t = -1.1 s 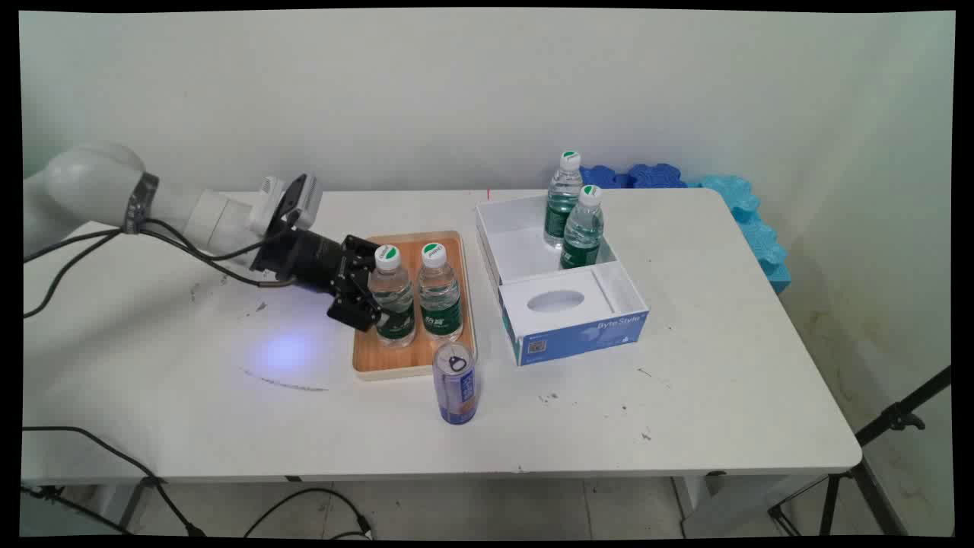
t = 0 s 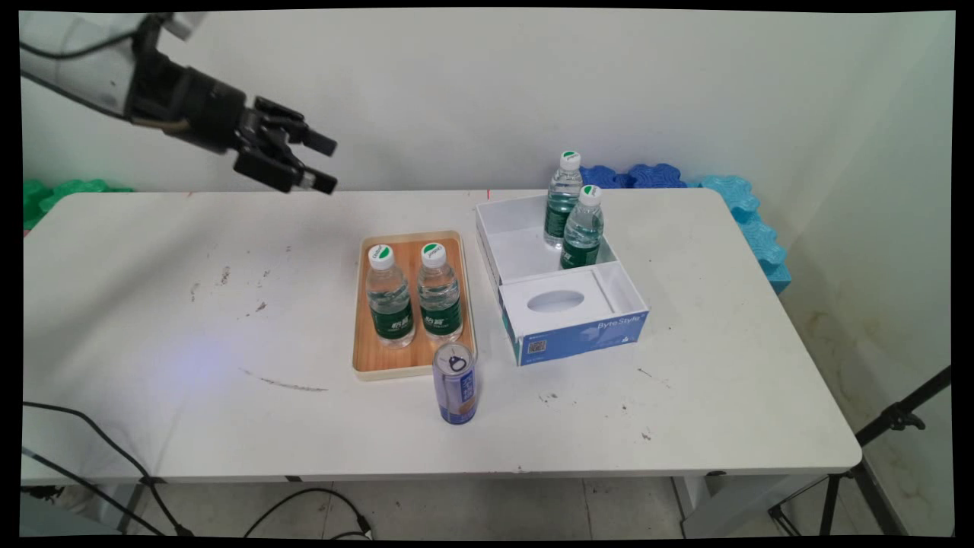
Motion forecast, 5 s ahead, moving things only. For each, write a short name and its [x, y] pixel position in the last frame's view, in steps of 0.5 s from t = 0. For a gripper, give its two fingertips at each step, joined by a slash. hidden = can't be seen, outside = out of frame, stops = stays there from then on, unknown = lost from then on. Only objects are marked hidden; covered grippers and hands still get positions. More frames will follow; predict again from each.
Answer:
green-labeled water bottle: [581, 237] [581, 237] [581, 237] [581, 237] [581, 237] [581, 237] [582, 233] [582, 224] [578, 209] [530, 171] [446, 191]
black robot gripper: [333, 187]/[333, 149] [325, 155]/[322, 120] [400, 166]/[390, 132] [492, 192]/[476, 157] [558, 218]/[537, 181] [585, 236]/[564, 200] [594, 238]/[574, 204] [594, 227]/[577, 197] [590, 210]/[575, 184] [543, 170]/[531, 140] [455, 192]/[451, 160]

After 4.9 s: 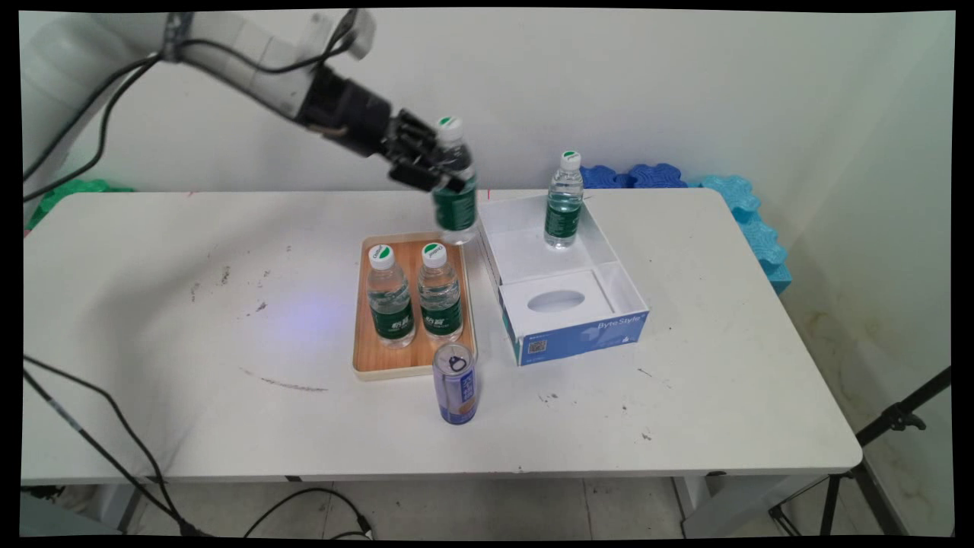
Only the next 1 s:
green-labeled water bottle: [453, 184] [427, 225] [432, 245]
black robot gripper: [463, 186]/[458, 154] [434, 227]/[433, 194] [436, 251]/[434, 216]

